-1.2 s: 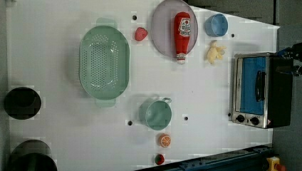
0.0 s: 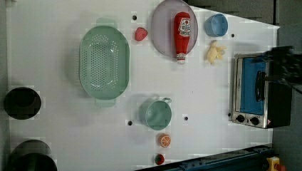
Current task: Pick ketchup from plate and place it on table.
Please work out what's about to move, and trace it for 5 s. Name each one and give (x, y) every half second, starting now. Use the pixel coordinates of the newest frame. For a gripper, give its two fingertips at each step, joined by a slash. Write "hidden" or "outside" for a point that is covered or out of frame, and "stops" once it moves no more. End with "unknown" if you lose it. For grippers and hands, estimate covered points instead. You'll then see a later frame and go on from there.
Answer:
red plush ketchup bottle: (182, 36) (182, 36) (182, 36) (182, 36) (182, 36) (182, 36) (182, 36) (198, 35) (237, 30) (265, 45) (246, 74)
black two-finger gripper: (252, 61)/(262, 79) (217, 60)/(233, 70) (197, 54)/(214, 59) (185, 48)/(200, 52) (178, 42)/(193, 46) (174, 38)/(188, 41) (176, 38)/(188, 41) (193, 36)/(204, 40) (230, 30)/(243, 36) (259, 44)/(271, 52) (241, 72)/(252, 80)

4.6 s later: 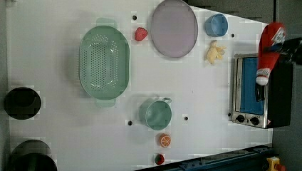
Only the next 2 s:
red plush ketchup bottle: (269, 51) (238, 82) (217, 91) (202, 94) (194, 95)
black two-finger gripper: (264, 50)/(275, 59) (232, 79)/(243, 88) (213, 89)/(223, 96) (203, 89)/(215, 98) (199, 88)/(214, 97)

